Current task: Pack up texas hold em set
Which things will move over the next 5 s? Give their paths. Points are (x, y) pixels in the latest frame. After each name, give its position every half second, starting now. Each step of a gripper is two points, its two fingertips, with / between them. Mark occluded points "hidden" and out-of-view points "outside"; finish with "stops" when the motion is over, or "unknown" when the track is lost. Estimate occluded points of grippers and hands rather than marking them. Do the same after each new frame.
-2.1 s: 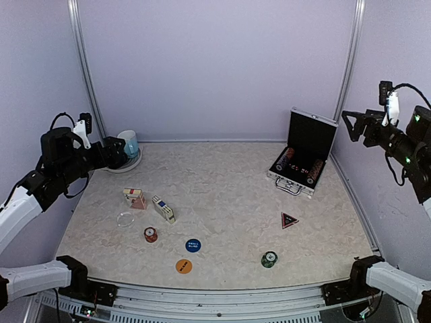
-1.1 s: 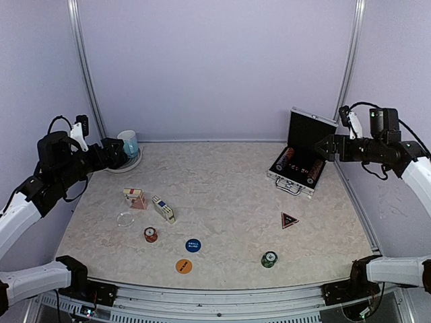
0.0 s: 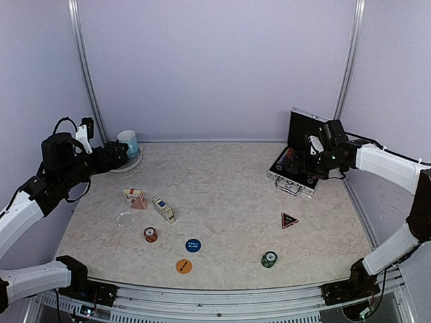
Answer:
aluminum poker case: (303, 155) (303, 155) (303, 155) (303, 155) (303, 155) (302, 154) (289, 156) (272, 159) (258, 162) (246, 167) (243, 170)
robot's right gripper: (285, 167)/(307, 173) (264, 163)/(286, 166) (257, 163)/(279, 165) (255, 165)/(276, 167) (253, 169)/(273, 170) (251, 170)/(272, 171) (238, 174)/(258, 173) (220, 183)/(239, 179) (205, 192)/(222, 184) (195, 208)/(208, 194) (203, 218)/(212, 203)

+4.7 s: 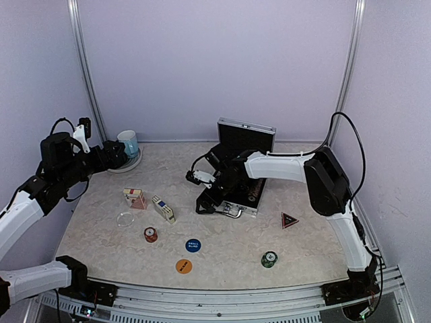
robot's left gripper: (102, 152)/(123, 145) (102, 152)/(123, 146) (102, 152)/(123, 146) (102, 152)/(123, 146) (103, 155)/(124, 149) (103, 157)/(124, 150) (108, 161)/(129, 155) (116, 185)/(140, 180) (132, 216)/(158, 215) (132, 222)/(158, 220) (121, 206)/(146, 198)
robot's right gripper: (197, 213)/(209, 199) (207, 221)/(215, 206) (212, 225)/(219, 209) (215, 215)/(227, 195) (228, 204)/(245, 185) (246, 211)/(266, 195) (250, 221)/(270, 204) (248, 221)/(268, 204) (243, 219)/(262, 202) (221, 211)/(240, 195) (174, 221)/(189, 204)

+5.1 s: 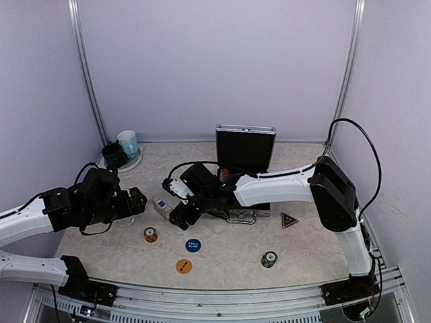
blue card deck box: (164, 209) (164, 209) (165, 209) (193, 187) (227, 181) (242, 191) (244, 194) stops
robot's right gripper: (171, 221)/(186, 204) (165, 219)/(176, 207) (168, 214)/(171, 212) (188, 189)/(191, 187) (238, 183)/(241, 181) (250, 192)/(252, 190) (248, 197)/(250, 194) (248, 196)/(252, 192) (251, 190)/(259, 183) (251, 184)/(260, 177) (234, 184)/(244, 178)

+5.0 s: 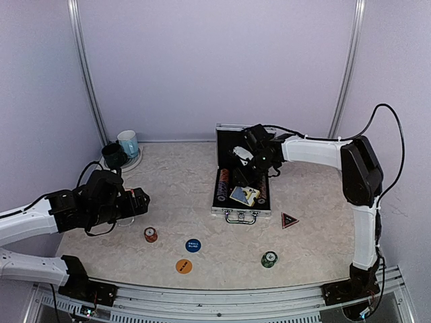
red card deck box: (135, 199) (135, 199) (135, 199) (135, 199) (135, 199) (135, 199) (148, 195) (161, 192) (174, 195) (192, 193) (216, 183)
robot's left gripper: (123, 205)/(149, 198) (123, 206)/(148, 199) (122, 205)/(147, 199) (116, 196)/(142, 189) (119, 198)/(145, 195) (122, 196)/(146, 192) (128, 195)/(146, 191) (142, 192)/(161, 189) (163, 190)/(182, 189) (177, 179)/(196, 181) (207, 170)/(224, 180)
robot's right gripper: (234, 184)/(244, 178) (227, 192)/(236, 187) (229, 200)/(237, 195) (222, 189)/(233, 179) (223, 190)/(234, 180) (223, 194)/(234, 183) (223, 194)/(235, 182) (220, 196)/(231, 183) (202, 203)/(211, 188) (219, 202)/(230, 186) (254, 174)/(274, 162)

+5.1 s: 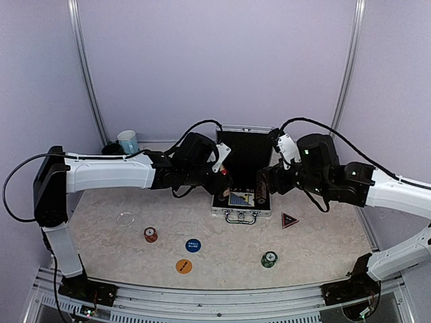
red card deck box: (222, 180) (237, 182) (240, 180) (241, 178) (245, 176) (248, 177) (244, 177) stops
robot's left gripper: (217, 170)/(232, 182) (237, 169)/(247, 186) (238, 166)/(247, 183) (237, 163)/(246, 181) (237, 155)/(249, 177) (225, 153)/(243, 172) (213, 161)/(233, 169) (224, 175)/(236, 174) (234, 180)/(234, 180) (233, 181)/(233, 181) (231, 185)/(232, 185)
robot's right gripper: (259, 173)/(279, 162) (267, 173)/(289, 164) (268, 174)/(289, 165) (267, 175)/(288, 167) (266, 176)/(287, 167) (261, 181)/(281, 172) (246, 177)/(263, 172) (245, 175)/(261, 171) (246, 170)/(262, 168) (243, 169)/(259, 167) (246, 175)/(258, 173)

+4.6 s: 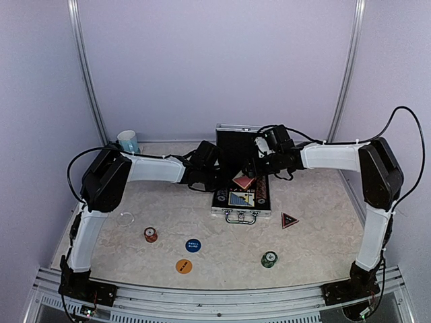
robot's right gripper: (243, 170)/(259, 168) (250, 178)/(257, 177) (259, 169)/(259, 169) (262, 170)/(262, 170) (260, 172)/(260, 172) (258, 180)/(258, 180) (259, 182)/(259, 182) (259, 177)/(259, 177) (263, 174)/(263, 174) stops

